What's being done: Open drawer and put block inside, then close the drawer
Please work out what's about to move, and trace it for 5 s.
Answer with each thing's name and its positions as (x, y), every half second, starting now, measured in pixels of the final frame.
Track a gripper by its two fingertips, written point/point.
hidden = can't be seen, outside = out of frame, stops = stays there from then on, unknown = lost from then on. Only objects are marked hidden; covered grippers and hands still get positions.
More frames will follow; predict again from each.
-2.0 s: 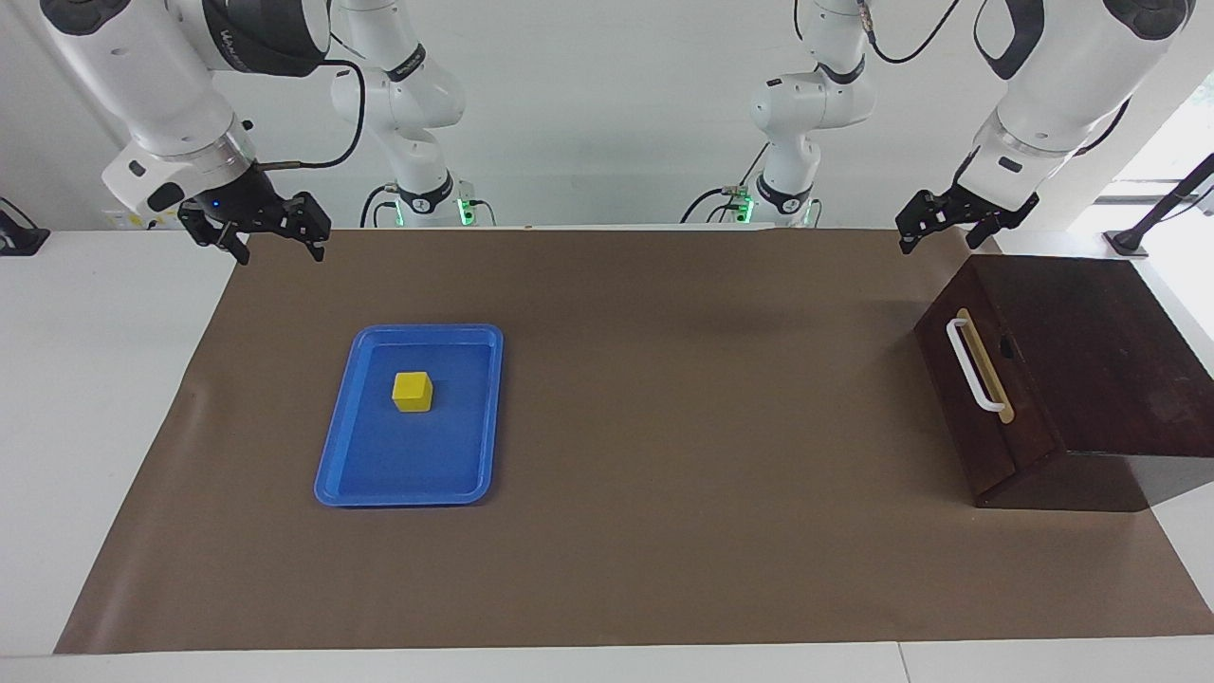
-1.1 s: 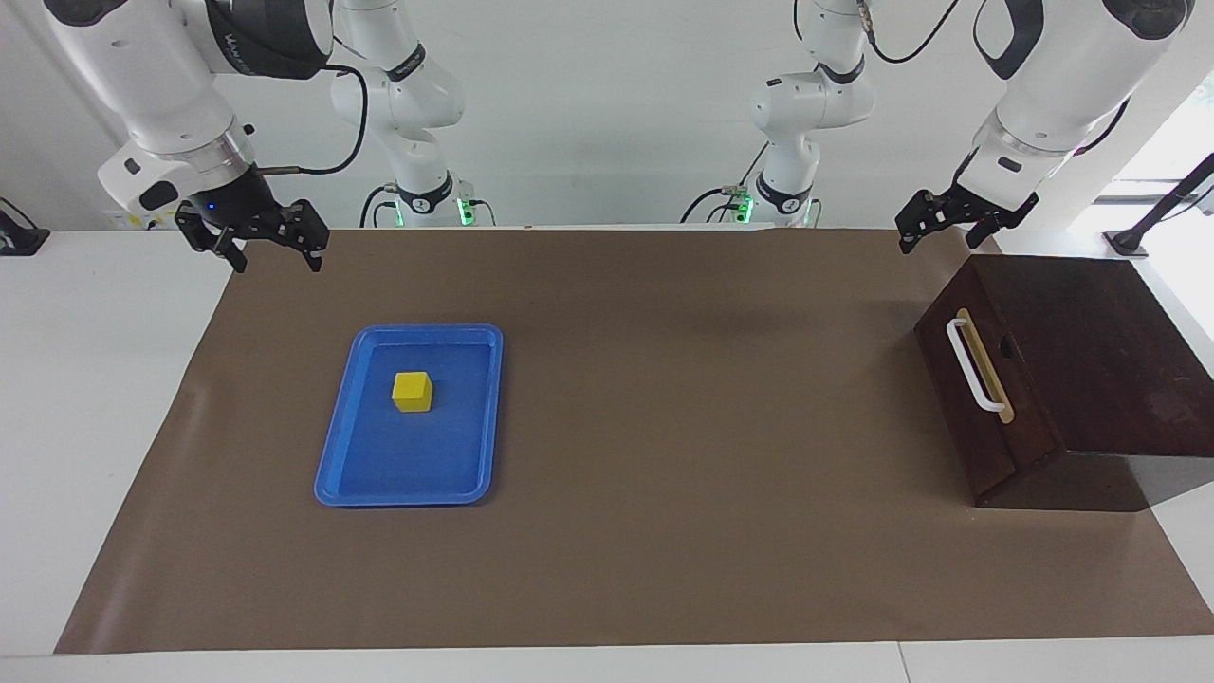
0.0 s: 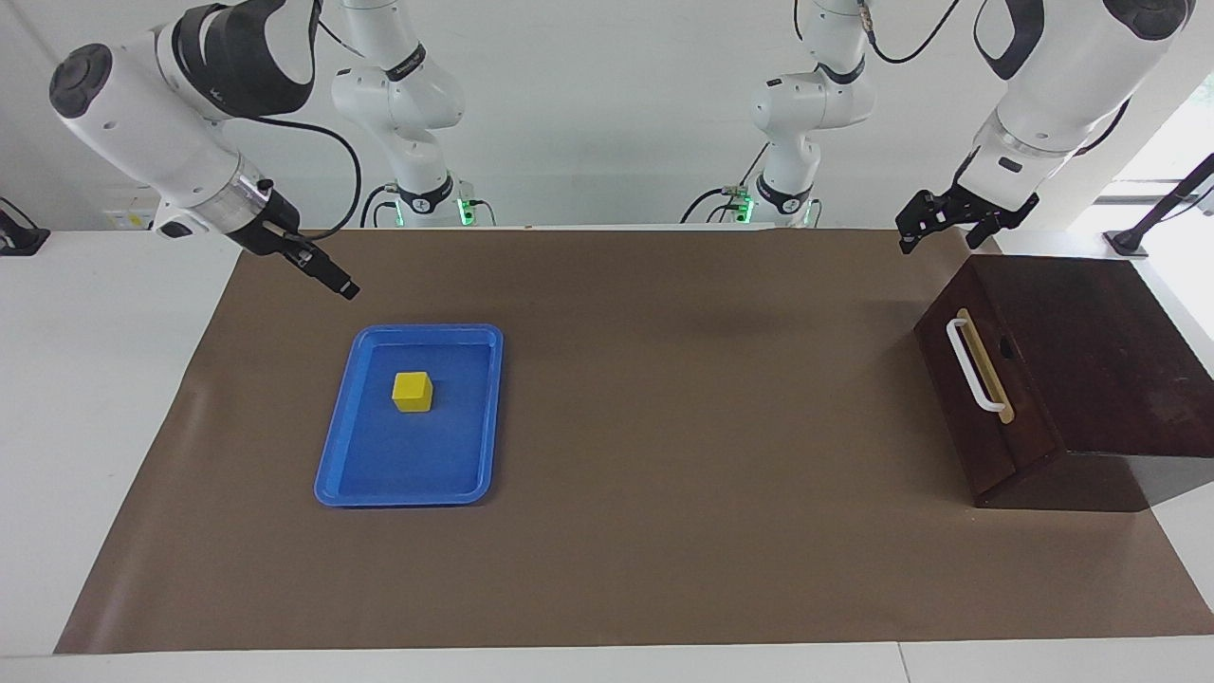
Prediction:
yellow block: (412, 391) (412, 391) (412, 391) (412, 391) (412, 391) (412, 391) (412, 391) (412, 391) (412, 391) (416, 391) (455, 387)
wooden drawer with white handle: (1049, 370) (1049, 370) (1049, 370) (1049, 370) (1049, 370) (1018, 370) (971, 369) (960, 368) stops
robot's left gripper: (908, 247)/(969, 242) (918, 271)/(983, 263) (905, 369)/(972, 365) (928, 390)/(994, 386) (919, 385)/(982, 382) (904, 388)/(967, 385) (798, 382)/(857, 377) (780, 362)/(839, 352) (716, 354)/(760, 325) (721, 368)/(741, 326) (706, 368)/(718, 324)
robot's right gripper: (316, 266)/(352, 292) (344, 298)/(347, 341) (375, 310)/(374, 356) (388, 339)/(387, 385) (385, 357)/(382, 402) (397, 363)/(396, 407) (401, 367)/(399, 410) (405, 367)/(405, 410) (404, 372)/(403, 412) (408, 381)/(407, 406) (447, 378)/(447, 407)

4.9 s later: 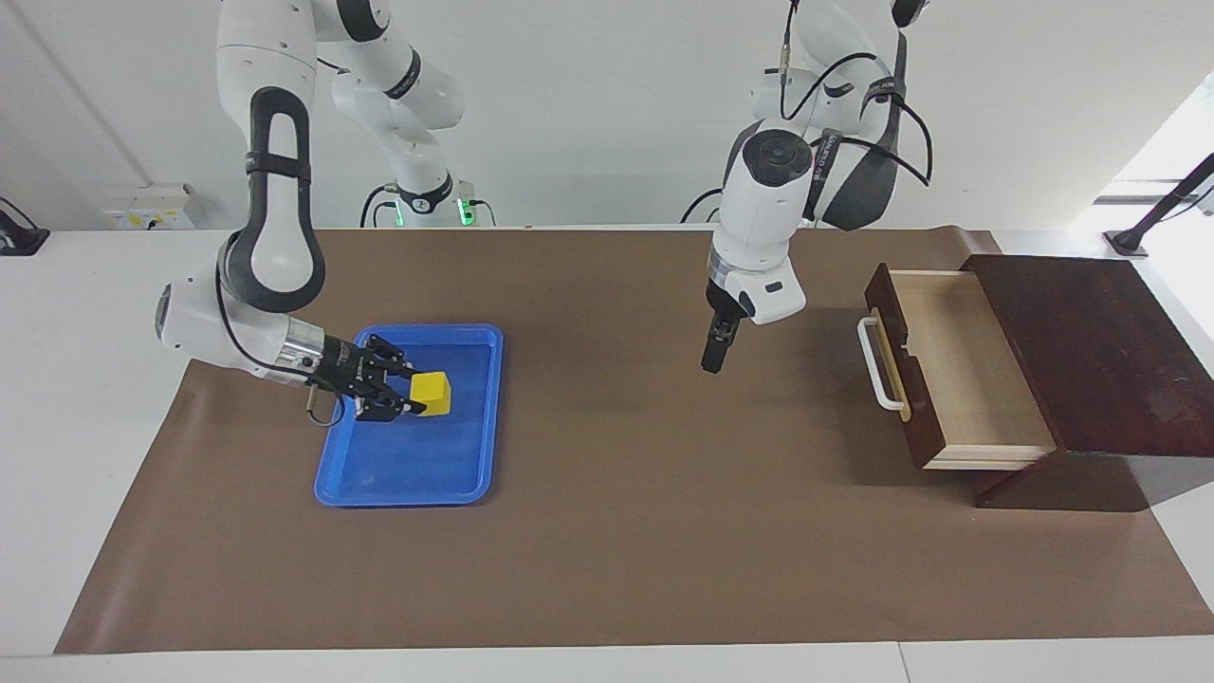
yellow block: (431, 393) (544, 366) (585, 353) (603, 348) (607, 347) (609, 348) (643, 354) (767, 343) (958, 344) (960, 359) (960, 360)
robot's left gripper: (712, 369)/(727, 325) (699, 369)/(699, 323) (621, 368)/(616, 321) (619, 376)/(608, 329) (627, 375)/(618, 346) (627, 374)/(618, 346) (654, 377)/(645, 349) (789, 365)/(781, 334) (979, 368)/(970, 337) (971, 379)/(966, 350) (931, 368)/(921, 317)
robot's right gripper: (425, 381)/(425, 408) (539, 352)/(542, 381) (604, 334)/(609, 363) (603, 335)/(608, 364) (605, 334)/(610, 363) (605, 334)/(610, 362) (599, 320)/(606, 370) (591, 322)/(596, 373) (496, 326)/(508, 373) (372, 309)/(417, 329) (297, 269)/(363, 270)

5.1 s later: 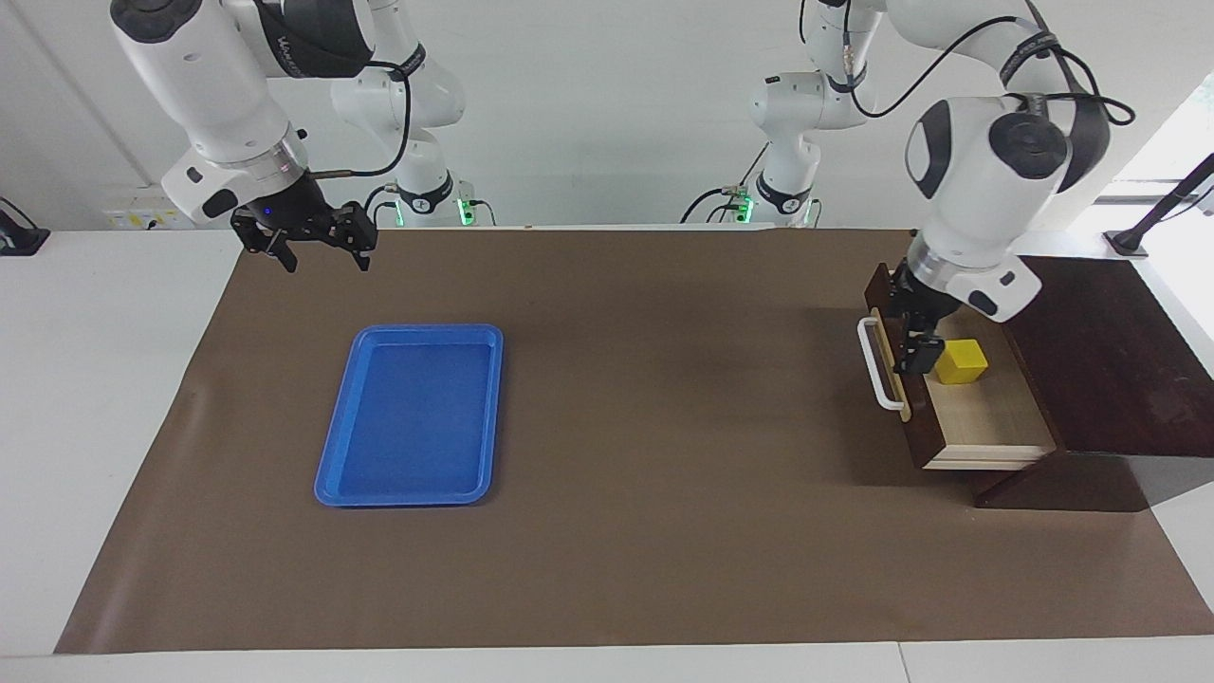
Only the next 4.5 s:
wooden drawer with white handle: (960, 368) (964, 368) (1025, 370) (1043, 370) stops
robot's left gripper: (900, 368)/(891, 317) (911, 384)/(892, 336) (981, 381)/(959, 334) (1008, 379)/(985, 332) (1001, 377)/(989, 331) (926, 344)/(959, 306) (869, 295)/(925, 283) (881, 270)/(939, 262) stops

